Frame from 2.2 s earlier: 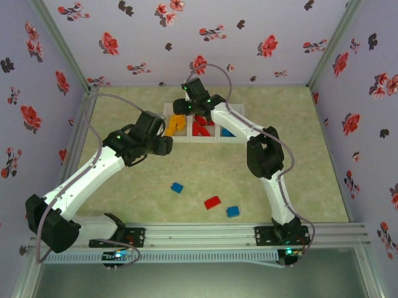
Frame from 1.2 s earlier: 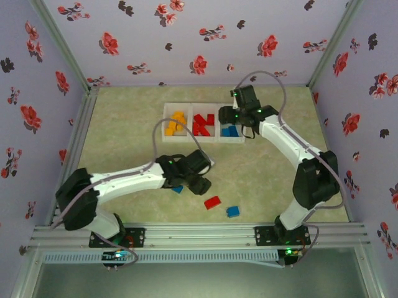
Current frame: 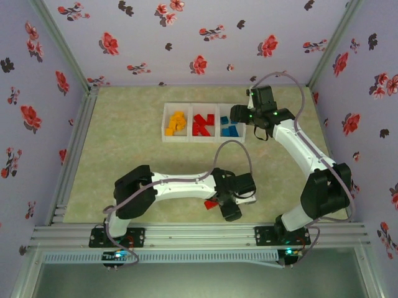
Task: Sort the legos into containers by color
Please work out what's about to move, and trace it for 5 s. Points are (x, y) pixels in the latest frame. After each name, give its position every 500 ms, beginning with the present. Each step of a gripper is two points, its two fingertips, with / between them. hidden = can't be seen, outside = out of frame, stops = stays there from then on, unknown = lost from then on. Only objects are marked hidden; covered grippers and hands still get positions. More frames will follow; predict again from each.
robot's left gripper: (229, 203)/(234, 216) (230, 205)/(234, 217) (232, 205)/(236, 217) (232, 207)/(236, 217) (232, 209)/(234, 216) (219, 173)/(223, 179) (212, 121)/(218, 125) (224, 112)/(231, 115) (217, 111)/(228, 115) (185, 120)/(198, 124) (150, 127)/(165, 129)
robot's right gripper: (235, 114)/(250, 115) (234, 114)/(250, 116) (234, 115)/(250, 116) (235, 115)/(250, 117) (236, 115)/(251, 117) (245, 114)/(261, 117) (249, 123)/(264, 126) (250, 130)/(265, 133) (246, 132)/(262, 135) (231, 138)/(246, 138) (207, 155)/(222, 150)

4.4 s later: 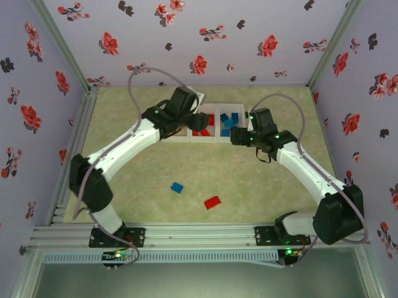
blue lego brick: (177, 188) (177, 188) (177, 188) hidden hidden hidden hidden hidden hidden hidden (233, 114)
robot's left gripper: (193, 114)/(205, 119) (155, 127)/(170, 130) (145, 129)/(160, 130) (144, 131)/(160, 132) (144, 134)/(160, 135) (143, 135)/(159, 136) (143, 134)/(159, 136) (142, 135)/(158, 136) (144, 136)/(160, 137) (147, 138)/(163, 139) (149, 140)/(164, 141)
robot's right gripper: (235, 136)/(250, 136) (213, 151)/(228, 146) (193, 169)/(206, 162) (176, 186)/(187, 176) (171, 192)/(180, 182) (174, 192)/(181, 184) (177, 190)/(182, 184) (189, 160)/(195, 156) (219, 122)/(225, 121) (233, 97)/(239, 97) (232, 103)/(239, 103)

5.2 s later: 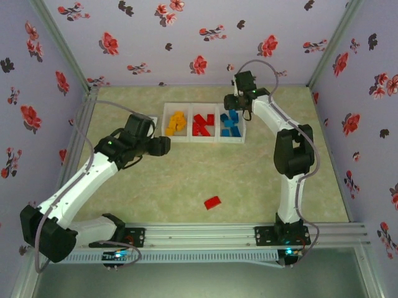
red lego brick: (212, 202) (212, 202) (212, 202) (212, 202) (212, 202) (212, 202) hidden hidden hidden (211, 117) (211, 117)
robot's left gripper: (152, 142)/(167, 143) (175, 161)/(189, 166) (208, 184)/(218, 195) (211, 195)/(220, 206) (210, 198)/(216, 207) (210, 199)/(214, 205) (199, 168)/(203, 172) (183, 108)/(190, 109) (194, 108)/(200, 109) (195, 108)/(207, 109) (178, 96)/(193, 97)
robot's right gripper: (229, 104)/(240, 104) (229, 108)/(242, 107) (231, 110)/(245, 109) (231, 110)/(245, 110) (231, 109)/(245, 109) (231, 110)/(245, 110) (234, 112)/(249, 111) (239, 114)/(254, 114) (240, 123)/(255, 124) stops

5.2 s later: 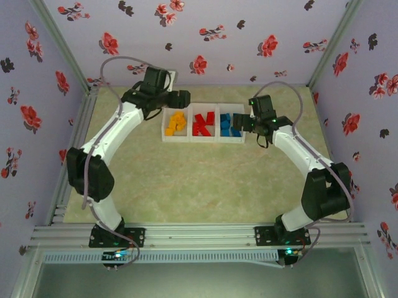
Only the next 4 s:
robot's left gripper: (169, 96)/(186, 97) (140, 106)/(164, 108) (100, 128)/(124, 125) (100, 139)/(123, 135) (107, 141)/(129, 139) stops
robot's right gripper: (238, 122)/(258, 123) (254, 115)/(277, 119) (274, 120)/(296, 127) (278, 124)/(300, 131) (278, 124)/(301, 130) (273, 132)/(295, 137) (266, 139)/(285, 143) stops

